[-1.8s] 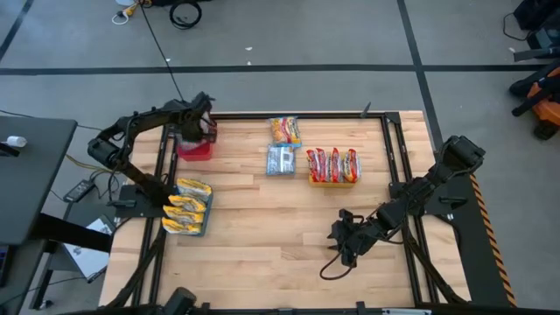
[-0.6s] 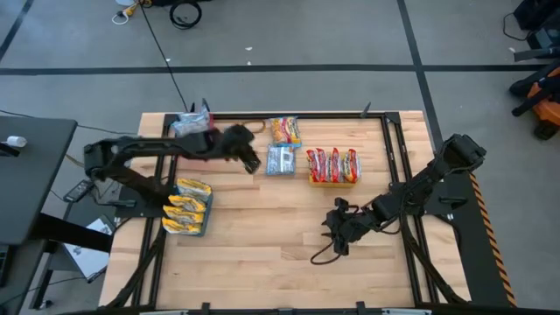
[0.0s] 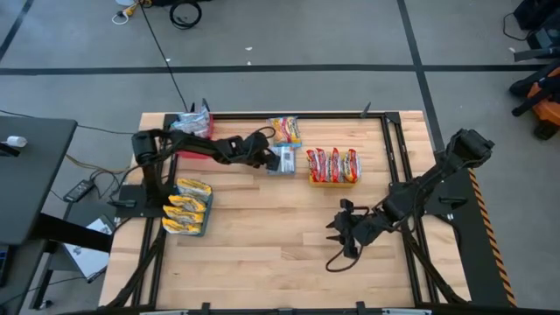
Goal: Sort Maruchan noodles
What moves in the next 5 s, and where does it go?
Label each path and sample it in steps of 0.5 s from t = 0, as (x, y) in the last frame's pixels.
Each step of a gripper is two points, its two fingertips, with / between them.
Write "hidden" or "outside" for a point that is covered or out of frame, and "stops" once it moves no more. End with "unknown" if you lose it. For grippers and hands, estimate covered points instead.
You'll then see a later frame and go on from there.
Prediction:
red plastic bin: (194, 137) (194, 137) (194, 137) (195, 138) (197, 138) (205, 139) (198, 137) (199, 137) (201, 140) (204, 145) (207, 151)
light blue noodle packet: (281, 160) (269, 148) (258, 136) (186, 137) (191, 133) (201, 135) (198, 136) (198, 138) (200, 140) (203, 145) (207, 150)
robot's left gripper: (266, 163)/(276, 165) (276, 161)/(278, 161) (254, 137)/(254, 138) (184, 124)/(184, 125) (199, 131)/(199, 132) (209, 126)/(209, 127) (196, 118)/(196, 122) (188, 139)/(194, 142) (192, 146)/(195, 147) (200, 139)/(203, 140) (190, 149)/(195, 151)

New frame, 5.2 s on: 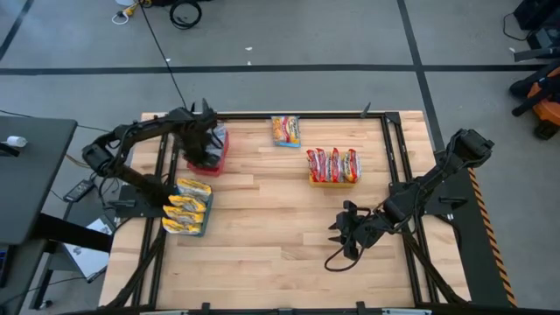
red plastic bin: (208, 153) (213, 153) (219, 152) (225, 152) (202, 136) stops
light blue noodle packet: (208, 152) (214, 152) (220, 152) (220, 155) (206, 135) stops
blue and orange noodle packet: (285, 131) (285, 131) (285, 131) (285, 131) (285, 131) (285, 131) (285, 131) (284, 132) (265, 179) (270, 171) (255, 171)
robot's left gripper: (199, 167)/(204, 169) (238, 138)/(242, 142) (229, 123)/(233, 126) (234, 154)/(237, 156) (215, 130)/(218, 131) (245, 121)/(248, 123) (277, 131)/(283, 139) (278, 137)/(282, 145) (258, 167)/(259, 177) (271, 169)/(276, 180) (269, 171)/(276, 179)

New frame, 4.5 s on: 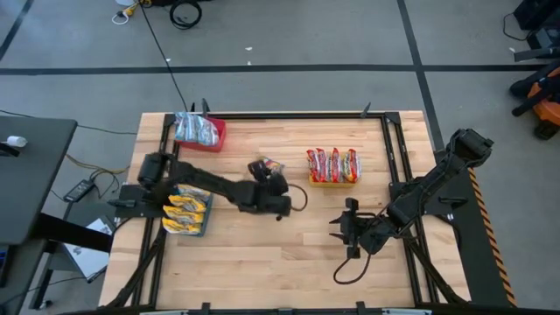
blue and orange noodle packet: (270, 171) (255, 171) (241, 170) (213, 140) (213, 127) (213, 124) (212, 129) (209, 131) (215, 133) stops
robot's left gripper: (271, 169)/(276, 180) (269, 171)/(276, 179) (253, 172)/(254, 173) (223, 133)/(224, 134) (218, 116)/(220, 116) (218, 124)/(220, 123) (219, 118)/(220, 117) (201, 126)/(203, 126) (209, 130)/(210, 131) (213, 131)/(215, 133) (203, 123)/(212, 130)
robot's right gripper: (329, 234)/(329, 223) (334, 238)/(333, 228) (334, 237)/(332, 227) (327, 232)/(325, 221) (326, 229)/(324, 219) (326, 232)/(325, 222) (327, 235)/(326, 224) (330, 240)/(328, 229) (327, 234)/(326, 224) (321, 228)/(321, 218) (329, 217)/(329, 206)

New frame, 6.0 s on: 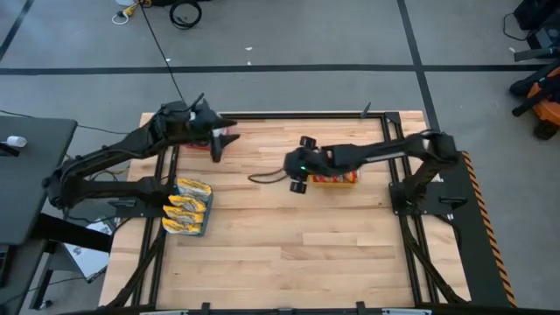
yellow bin of red noodle packets: (333, 169) (347, 173) (360, 176) (368, 179) stops
robot's left gripper: (238, 122)/(241, 134) (208, 131)/(211, 140) (195, 129)/(197, 139) (214, 137)/(215, 144) (203, 156)/(203, 157) (212, 162)/(212, 163) (214, 168)/(214, 168) stops
robot's right gripper: (288, 169)/(290, 159) (310, 160)/(314, 152) (322, 181)/(325, 174) (300, 163)/(301, 155) (308, 148)/(308, 147) (342, 155)/(342, 154) (349, 169)/(349, 169) (348, 176)/(348, 174) stops

